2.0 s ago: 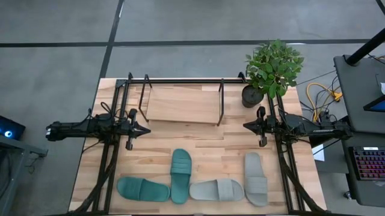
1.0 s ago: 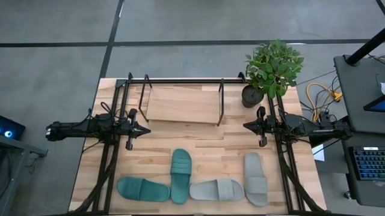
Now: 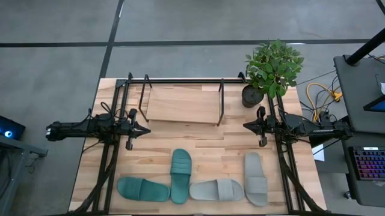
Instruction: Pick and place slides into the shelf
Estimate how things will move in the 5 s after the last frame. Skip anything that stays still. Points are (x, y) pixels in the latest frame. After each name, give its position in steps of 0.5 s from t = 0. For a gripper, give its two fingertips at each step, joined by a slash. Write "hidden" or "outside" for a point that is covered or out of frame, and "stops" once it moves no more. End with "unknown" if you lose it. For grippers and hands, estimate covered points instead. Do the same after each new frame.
robot's left gripper: (151, 132)/(151, 132) (151, 131)/(151, 131) (152, 125)/(152, 125) (162, 120)/(162, 125) (163, 119)/(162, 126) (161, 119)/(160, 127) (162, 120)/(162, 127) (163, 120)/(163, 127) stops
robot's right gripper: (243, 125)/(243, 125) (243, 125)/(243, 125) (253, 124)/(253, 123) (256, 125)/(254, 117) (251, 143)/(246, 135) (249, 158)/(245, 151) (257, 171)/(255, 165) (256, 176)/(256, 170) (257, 179)/(256, 174) (258, 182)/(256, 178) (257, 185)/(256, 181)

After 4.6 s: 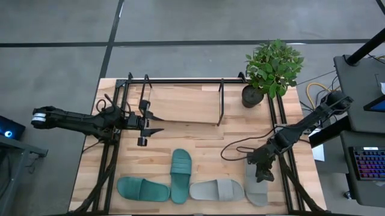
gray slide sandal: (256, 179) (256, 181) (256, 182) (255, 178) (254, 174) (253, 169) (253, 165) (230, 151) (220, 124) (215, 120) (207, 117)
robot's right gripper: (258, 182)/(257, 177) (257, 186)/(256, 182) (258, 185)/(258, 184) (256, 186)/(256, 186) (252, 181)/(252, 181) (253, 173)/(253, 173) (255, 171)/(255, 171) (235, 160)/(235, 160) (219, 136)/(219, 136) (213, 132)/(213, 132) (201, 126)/(201, 126)

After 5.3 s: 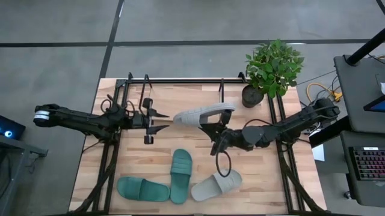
gray slide sandal: (203, 115) (203, 115) (202, 114) (201, 112) (201, 112) (201, 112) (201, 112) (200, 109) (194, 99) (186, 87) (184, 85)
robot's left gripper: (169, 116)/(169, 123) (172, 113)/(173, 126) (171, 110)/(172, 125) (179, 109)/(180, 125) (185, 111)/(186, 123) (184, 111)/(185, 122) (184, 112)/(185, 116) (184, 109)/(184, 110) (178, 101)/(179, 102) (169, 94)/(169, 95) (169, 97)/(169, 97)
robot's right gripper: (199, 126)/(199, 126) (199, 125)/(199, 125) (199, 124)/(199, 124) (197, 122)/(197, 122) (197, 122)/(197, 122) (197, 122)/(197, 122) (197, 122)/(197, 122) (197, 122)/(197, 122) (204, 120)/(206, 117) (218, 123)/(220, 120) (217, 128)/(219, 124)

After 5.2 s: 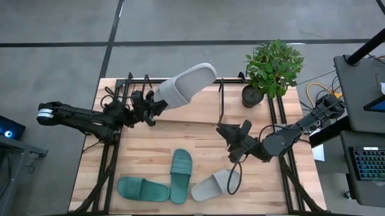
gray slide sandal: (185, 87) (189, 95) (192, 100) (193, 101) (193, 102) (193, 101) (194, 95) (195, 101) (194, 100) (194, 95) (193, 97)
robot's left gripper: (170, 98)/(170, 98) (174, 104)/(174, 105) (177, 108)/(176, 108) (177, 110)/(177, 110) (177, 110)/(177, 110) (176, 109)/(175, 113) (148, 105)/(146, 116) (142, 104)/(142, 115) (151, 109)/(153, 121) (151, 103)/(156, 113) (152, 113)/(157, 120)
robot's right gripper: (216, 128)/(218, 125) (216, 111)/(214, 111) (214, 106)/(212, 107) (210, 99)/(209, 100) (208, 101)/(208, 100) (209, 99)/(209, 99) (213, 89)/(214, 88) (210, 97)/(211, 96) (207, 96)/(207, 95) (209, 89)/(209, 87) (205, 91)/(205, 90)

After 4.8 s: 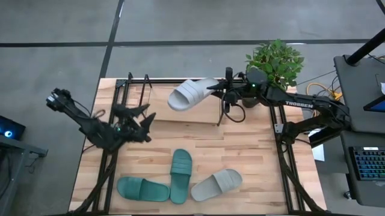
gray slide sandal: (193, 94) (193, 101) (192, 110) (191, 116) (191, 124) (187, 129) (182, 128) stops
robot's left gripper: (149, 105)/(154, 112) (155, 121)/(160, 128) (160, 126)/(165, 133) (166, 133)/(171, 140) (169, 138)/(174, 146) (173, 138)/(177, 147) (172, 139)/(176, 148) (168, 137)/(173, 146) (169, 137)/(173, 146) (169, 138)/(173, 146) (170, 141)/(172, 143)
robot's right gripper: (207, 91)/(207, 89) (205, 94)/(205, 92) (205, 104)/(204, 103) (204, 112)/(204, 111) (204, 116)/(203, 115) (201, 120)/(200, 119) (194, 119)/(193, 118) stops

